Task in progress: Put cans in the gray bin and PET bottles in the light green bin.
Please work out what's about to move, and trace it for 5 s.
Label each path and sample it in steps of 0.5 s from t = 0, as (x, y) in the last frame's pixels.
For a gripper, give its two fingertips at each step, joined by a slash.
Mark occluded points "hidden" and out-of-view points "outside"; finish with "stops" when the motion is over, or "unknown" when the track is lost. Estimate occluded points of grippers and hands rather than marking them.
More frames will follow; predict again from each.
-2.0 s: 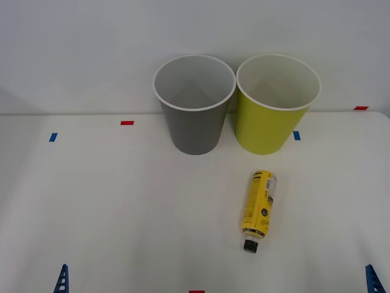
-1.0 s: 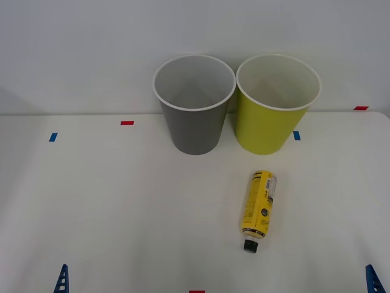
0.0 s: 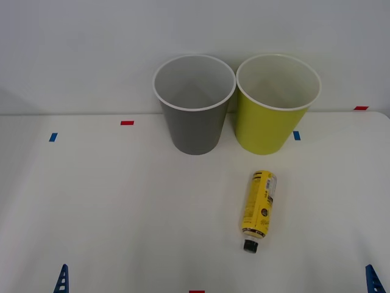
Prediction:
robot's right gripper: (373, 270)/outside (369, 272)/outside (356, 262)/outside (335, 232)/(387, 232) (313, 211)/(360, 211) (306, 200)/(349, 207) (308, 194)/(350, 209) (293, 191)/(335, 205) (283, 185)/(323, 200) (271, 179)/(310, 195) (261, 175)/(298, 189)

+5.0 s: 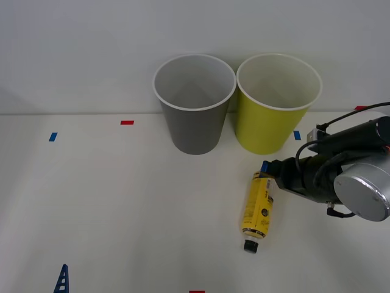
yellow-labeled PET bottle with black cap: (259, 208) (259, 208) (259, 208) (259, 208) (260, 208) (261, 209) (263, 210) (268, 207) (267, 202) (268, 186) (282, 149)
robot's right gripper: (261, 175)/(298, 189) (252, 177)/(287, 190) (245, 179)/(278, 193) (244, 179)/(276, 193) (244, 181)/(277, 196) (253, 186)/(270, 193) (260, 189)/(263, 190) (261, 184)/(265, 184) (260, 178)/(263, 177) (258, 163)/(261, 163) (274, 119)/(277, 118)

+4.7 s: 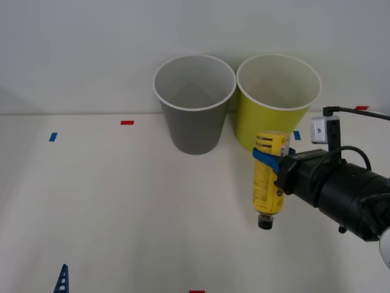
yellow-labeled PET bottle with black cap: (269, 177) (287, 136) (291, 112) (298, 85) (312, 59) (322, 36) (317, 23) (312, 10) (309, 15) (306, 19) (284, 71)
robot's right gripper: (260, 149)/(264, 149) (282, 107)/(286, 107) (289, 79)/(293, 79) (294, 55)/(299, 56) (320, 15)/(326, 16) outside outside outside outside outside outside

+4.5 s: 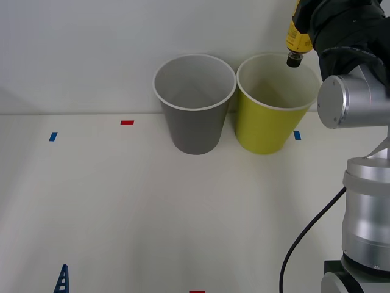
yellow-labeled PET bottle with black cap: (307, 15) (285, 68) (266, 101) (257, 104) stops
robot's right gripper: outside outside outside outside outside (321, 34)/(386, 30) (323, 67)/(389, 56) (321, 94)/(386, 87) (318, 111)/(379, 100) (325, 153)/(385, 145) (340, 201)/outside

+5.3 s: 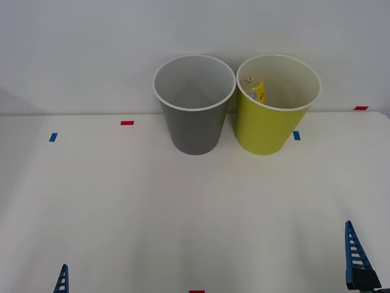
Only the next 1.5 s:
robot's right gripper: (353, 226)/outside (354, 245)/outside (354, 249)/outside (354, 249)/outside

